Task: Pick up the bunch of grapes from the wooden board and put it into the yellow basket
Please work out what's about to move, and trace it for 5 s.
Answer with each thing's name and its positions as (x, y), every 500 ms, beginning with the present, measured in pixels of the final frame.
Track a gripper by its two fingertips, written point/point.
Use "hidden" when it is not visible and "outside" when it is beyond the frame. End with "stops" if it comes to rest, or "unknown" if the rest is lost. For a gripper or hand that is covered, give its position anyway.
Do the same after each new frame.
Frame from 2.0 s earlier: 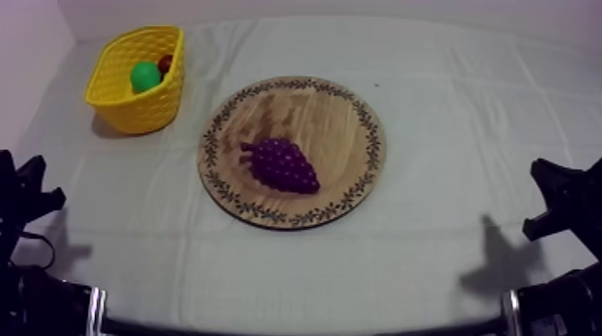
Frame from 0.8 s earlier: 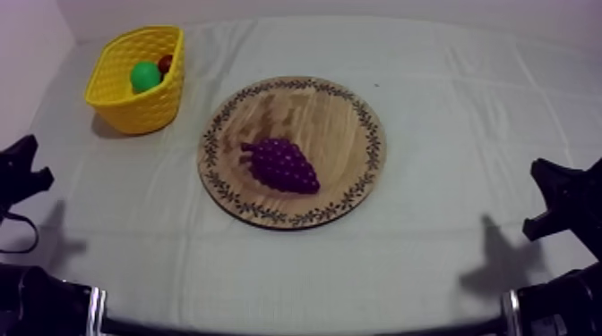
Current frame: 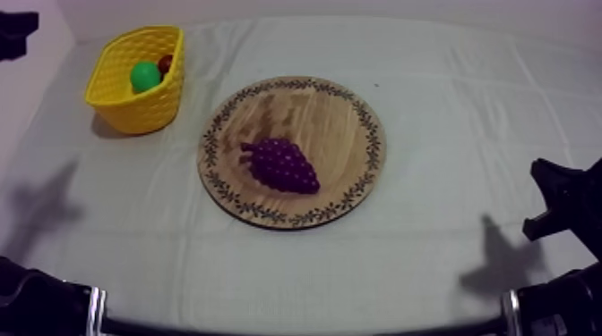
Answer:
robot's left gripper: (37, 27)/(37, 27) outside outside outside (184, 7)/(203, 29) (173, 31)/(205, 85) (203, 79)/(222, 146) (239, 115)/(251, 181) (265, 130)/(274, 190) (280, 137)/(289, 194) (282, 139)/(292, 184)

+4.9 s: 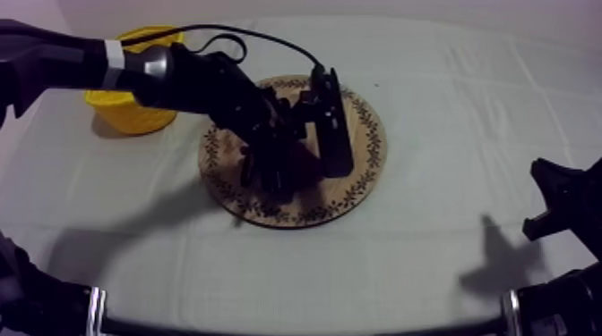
purple bunch of grapes: (285, 165) (275, 152) (225, 124) (160, 90) (137, 51) (125, 36) (126, 54) (138, 83) (144, 96) stops
robot's left gripper: (282, 137)/(293, 187) (274, 132)/(285, 172) (217, 111)/(233, 151) (138, 84)/(166, 111) (104, 23)/(139, 27) (118, 40)/(152, 43) (115, 61)/(148, 64) (109, 63)/(155, 67) (88, 39)/(104, 36) (40, 55)/(40, 55) (30, 129)/(30, 129)

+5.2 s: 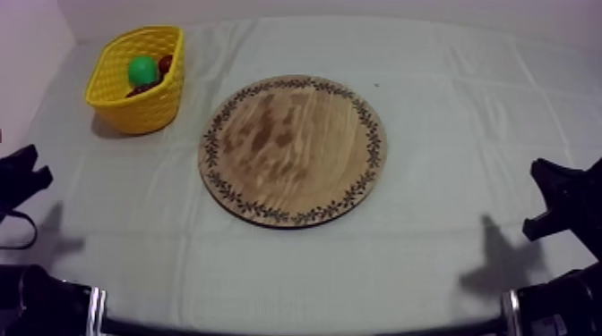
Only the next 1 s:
robot's left gripper: (35, 152)/(35, 152) (43, 165)/(43, 165) (43, 163)/(43, 163)

